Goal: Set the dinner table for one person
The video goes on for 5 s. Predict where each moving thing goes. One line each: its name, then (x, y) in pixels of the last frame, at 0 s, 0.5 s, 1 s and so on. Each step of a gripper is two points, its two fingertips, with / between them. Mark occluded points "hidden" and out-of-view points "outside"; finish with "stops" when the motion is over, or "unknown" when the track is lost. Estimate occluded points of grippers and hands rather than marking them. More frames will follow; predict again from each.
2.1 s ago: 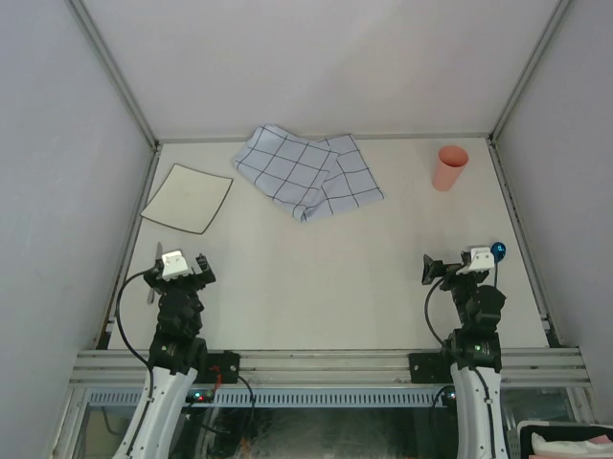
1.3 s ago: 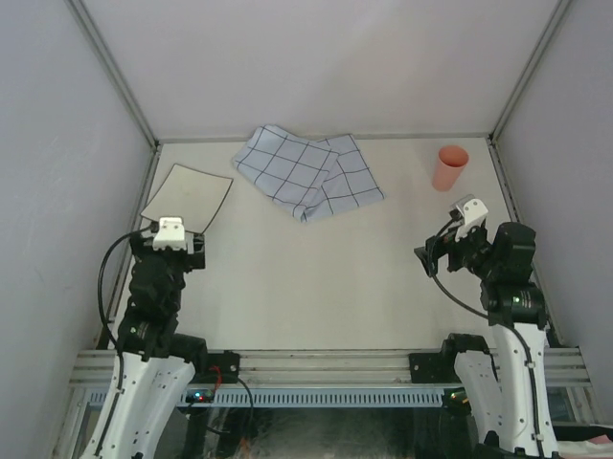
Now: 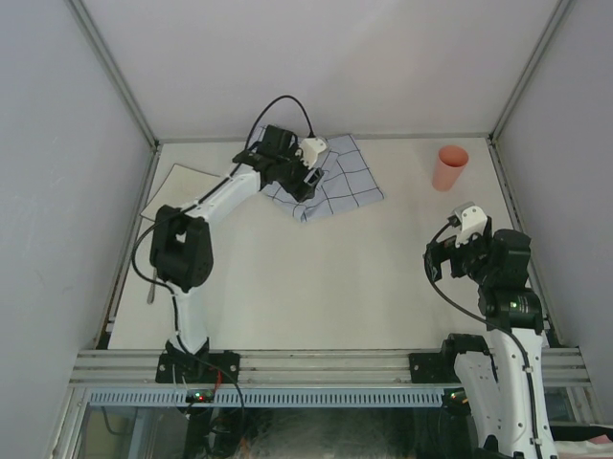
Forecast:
blue checked cloth: (308, 174) (308, 174) (308, 174) (307, 173) (307, 185) (309, 206) (311, 225) (307, 226) stops
robot's left gripper: (299, 180)/(313, 196) (297, 187)/(313, 201) (297, 189)/(317, 205) (293, 194)/(307, 205) (298, 202)/(298, 202) (299, 197)/(299, 197) (279, 235)/(284, 240) (293, 209)/(303, 224) (314, 226)/(321, 241) (312, 221)/(319, 236) (317, 224)/(324, 239)
robot's right gripper: (424, 255)/(459, 239) (424, 255)/(459, 238) (424, 255)/(459, 238) (424, 256)/(458, 237) (422, 258)/(455, 240) (402, 269)/(427, 242) (387, 264)/(407, 235) (393, 257)/(415, 228) (434, 258)/(467, 236) (433, 265)/(468, 244) (433, 266)/(467, 245)

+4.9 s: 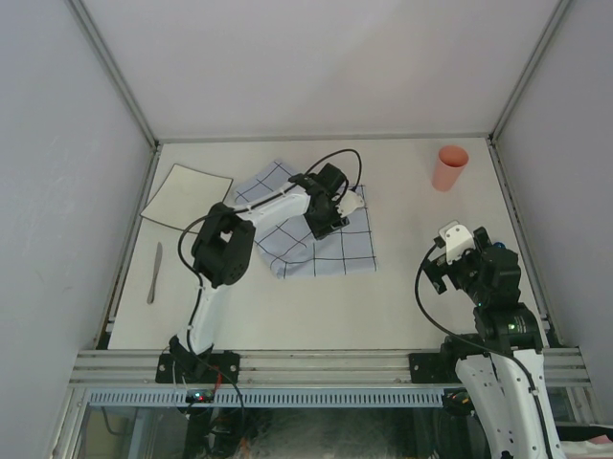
blue checked cloth: (306, 226) (307, 230) (308, 234) (309, 238) (305, 243) (281, 261) (264, 278) (248, 282) (241, 282) (244, 282) (260, 282)
robot's left gripper: (316, 223)/(323, 238) (315, 221)/(321, 234) (317, 226)/(317, 226) (296, 215)/(296, 215) (249, 214)/(249, 214) (207, 220)/(207, 220) (185, 262)/(186, 262) (159, 272)/(184, 289) (152, 266)/(182, 285) (152, 263)/(183, 282) (152, 259)/(183, 278)
robot's right gripper: (433, 265)/(468, 244) (433, 266)/(468, 245) (433, 266)/(468, 245) (423, 271)/(453, 247) (389, 273)/(406, 242) (349, 263)/(359, 232) (321, 269)/(327, 240) (320, 282)/(324, 254) (323, 284)/(324, 255) (327, 283)/(328, 253) (347, 281)/(352, 252)

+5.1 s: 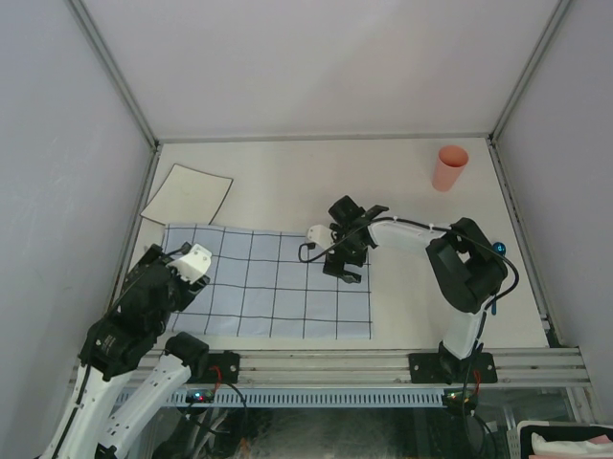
blue checked cloth: (264, 282) (274, 282) (274, 282) (274, 282) (274, 282) (274, 282) (274, 282) (274, 281) (283, 282) (292, 284) (294, 285)
robot's left gripper: (152, 259)/(183, 278) (157, 258)/(187, 277) (161, 255)/(191, 274) (165, 258)/(193, 277) (169, 259)/(195, 278) (168, 259)/(195, 278) (169, 261)/(195, 280) (169, 261)/(195, 279) (169, 259)/(195, 278) (171, 257)/(197, 276) (185, 259)/(207, 280)
robot's right gripper: (351, 281)/(355, 252) (385, 285)/(389, 256) (367, 288)/(368, 253) (355, 330)/(348, 294) (353, 344)/(344, 309) (348, 347)/(340, 313) (349, 347)/(343, 321) (345, 328)/(344, 319) (361, 319)/(360, 311) (386, 317)/(385, 308) (367, 288)/(369, 262)

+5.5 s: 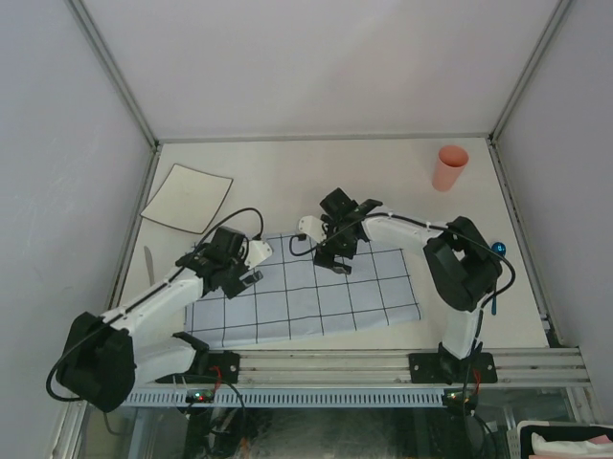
blue checked cloth: (297, 286) (300, 284) (304, 281) (313, 272) (324, 266) (331, 262) (336, 259) stops
robot's left gripper: (217, 257)/(234, 283) (232, 261)/(247, 288) (238, 260)/(253, 284) (249, 249)/(261, 270) (257, 237)/(269, 258) (263, 231)/(274, 251) (263, 232)/(275, 252) (266, 226)/(279, 246) (237, 201)/(257, 221) (233, 217)/(250, 230) (228, 210)/(246, 223)
robot's right gripper: (338, 271)/(342, 243) (338, 273)/(343, 245) (340, 266)/(346, 239) (348, 254)/(356, 229) (361, 254)/(371, 229) (368, 252)/(379, 228) (372, 247)/(383, 224) (371, 244)/(381, 221) (373, 219)/(388, 193) (401, 224)/(426, 193) (419, 235)/(452, 206)

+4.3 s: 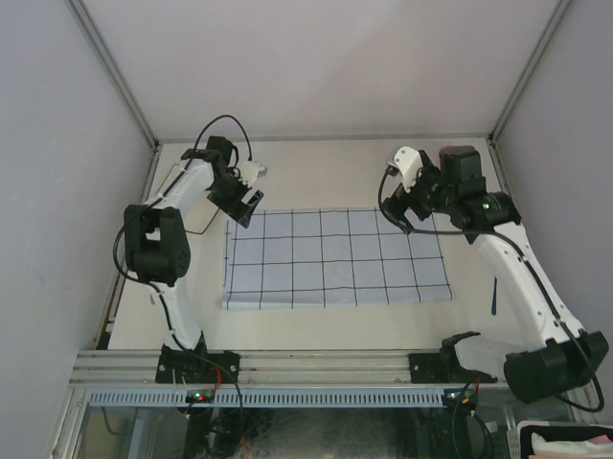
robot's left gripper: (228, 211)/(247, 226) (229, 212)/(247, 225) (230, 209)/(247, 222) (233, 208)/(248, 219) (232, 213)/(248, 224) (229, 209)/(247, 221) (230, 205)/(249, 219) (230, 204)/(248, 219) (223, 209)/(240, 225) (221, 217)/(236, 231) (229, 214)/(242, 229)
robot's right gripper: (389, 215)/(411, 184) (414, 230)/(445, 199) (429, 242)/(464, 213) (434, 246)/(471, 217) (437, 243)/(474, 214) (438, 243)/(477, 212) (438, 247)/(476, 214) stops

